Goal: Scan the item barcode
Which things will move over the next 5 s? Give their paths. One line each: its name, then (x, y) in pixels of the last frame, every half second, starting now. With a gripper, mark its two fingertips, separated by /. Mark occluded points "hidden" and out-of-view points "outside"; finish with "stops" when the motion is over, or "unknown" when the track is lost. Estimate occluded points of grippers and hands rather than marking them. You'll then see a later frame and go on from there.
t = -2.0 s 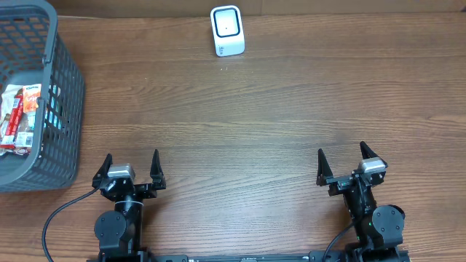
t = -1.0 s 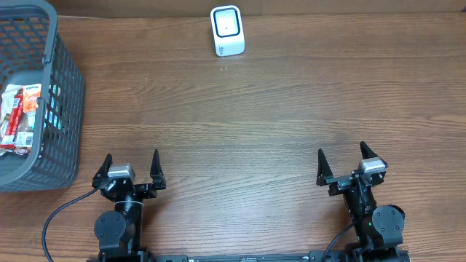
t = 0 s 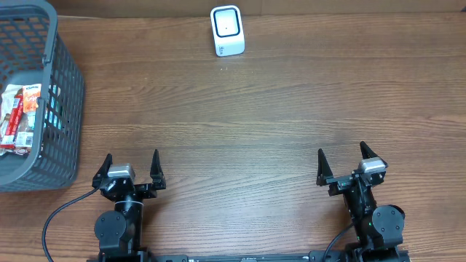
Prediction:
robot's left gripper: (116, 156)/(154, 152) (116, 156)/(154, 152) (116, 156)/(154, 152) (115, 156)/(154, 152) (107, 157)/(147, 152) (107, 157)/(146, 152) (106, 158)/(146, 152) (111, 155)/(151, 151) (113, 155)/(152, 152) (114, 156)/(153, 153) (120, 153)/(159, 153)

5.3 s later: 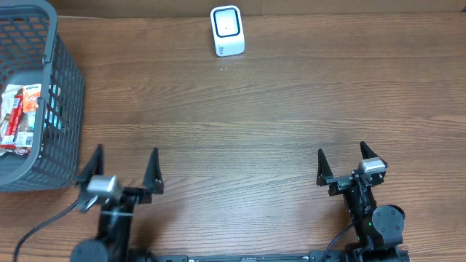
orange tissue pack: (31, 98) (31, 98) (31, 98) (31, 98) (31, 98) (31, 98) (31, 98) (31, 98) (31, 98) (22, 84) hidden
teal packet: (35, 108) (35, 108) (35, 108) (35, 108) (35, 108) (35, 108) (35, 108) (35, 108) (35, 108) (28, 95) hidden
robot's left gripper: (106, 146)/(152, 149) outside/(65, 197) outside outside/(21, 20) outside outside/(7, 98) outside/(35, 101) (29, 121)/(63, 110) (44, 123)/(63, 116) (15, 102)/(36, 95) outside/(17, 63)

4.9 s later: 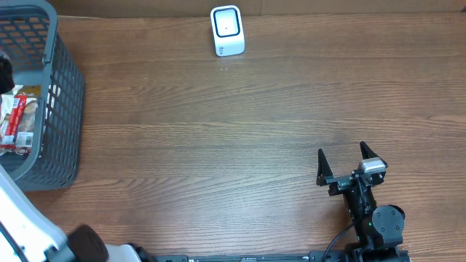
orange tissue pack: hidden (73, 60) (182, 91) (254, 130) (282, 151) (288, 149) (292, 150) (293, 152) stops
teal packet: hidden (82, 74) (183, 108) (249, 143) (275, 161) (281, 158) (285, 159) (286, 161) (288, 164) stops
robot's left gripper: outside/(6, 66) (81, 88)/(109, 86) (178, 115)/(199, 120) (239, 149)/(257, 158) (258, 164)/(274, 175) (265, 160)/(282, 171) (270, 160)/(287, 173) (272, 162)/(289, 175) (267, 162)/(295, 184) (269, 136)/(300, 158) (179, 57)/(223, 71)

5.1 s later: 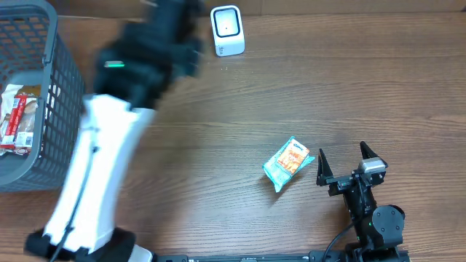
beige and brown snack pouch: (16, 119) (16, 119) (16, 119) (16, 119) (16, 119) (16, 117) (17, 115) (12, 102) (3, 74) (23, 61) (88, 94)
red stick packet: (15, 122) (15, 122) (15, 122) (15, 122) (15, 122) (14, 119) (13, 117) (10, 109) hidden (19, 65) (82, 96)
robot's left gripper: (135, 41)/(184, 50) outside/(1, 51) outside/(16, 87) (3, 116)/(43, 110) (7, 133)/(43, 124) (21, 129)/(35, 125) (26, 125)/(33, 123) (13, 106)/(14, 106) outside (35, 64)/(37, 64) (146, 110)/(147, 110)

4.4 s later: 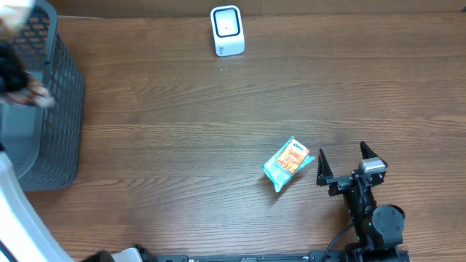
beige and brown snack pouch: (10, 54) (75, 87) (139, 120) (190, 148) (188, 151) stops
red stick packet: (6, 58) (69, 90) (133, 122) (183, 147) stops
robot's left gripper: (2, 53)/(4, 53) (130, 99)/(132, 99) (187, 144)/(188, 144) (187, 153)/(201, 152) (178, 155)/(211, 154) (169, 116)/(206, 114) (122, 121)/(161, 113) (116, 125)/(154, 117) stops
robot's right gripper: (320, 151)/(358, 143) (320, 151)/(359, 143) (320, 151)/(359, 143) (320, 151)/(358, 143) (320, 151)/(358, 143) (320, 151)/(359, 143) (320, 151)/(359, 143) (320, 150)/(359, 141) (328, 153)/(366, 149) (317, 149)/(352, 155) (304, 159)/(334, 171)

